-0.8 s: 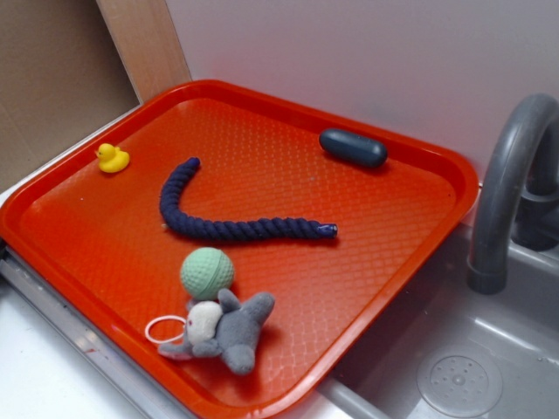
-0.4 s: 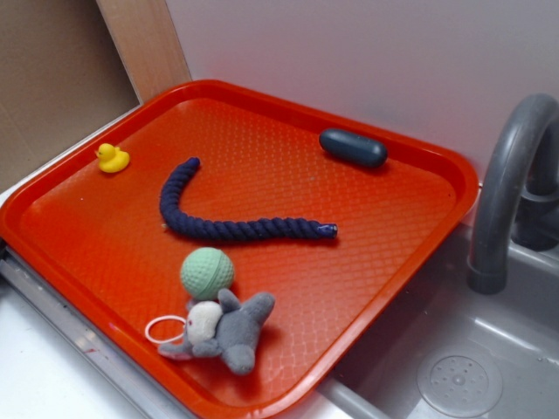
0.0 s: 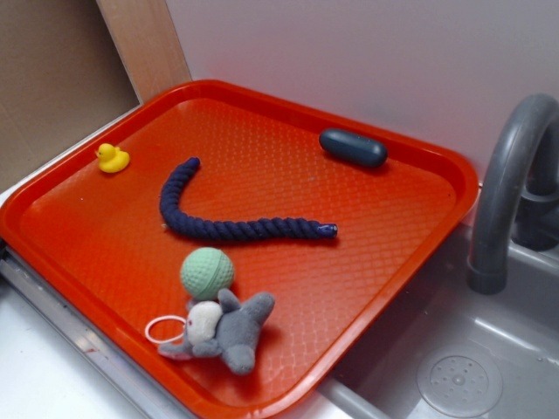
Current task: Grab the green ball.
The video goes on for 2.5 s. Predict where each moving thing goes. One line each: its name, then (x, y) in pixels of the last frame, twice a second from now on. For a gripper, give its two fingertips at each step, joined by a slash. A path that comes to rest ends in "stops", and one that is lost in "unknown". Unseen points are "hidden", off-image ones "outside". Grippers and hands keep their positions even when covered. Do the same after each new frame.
robot's right gripper: outside outside/(39, 69) (71, 160)/(138, 152) (133, 216)/(201, 216) (180, 261)/(245, 271) (191, 295)/(254, 314)

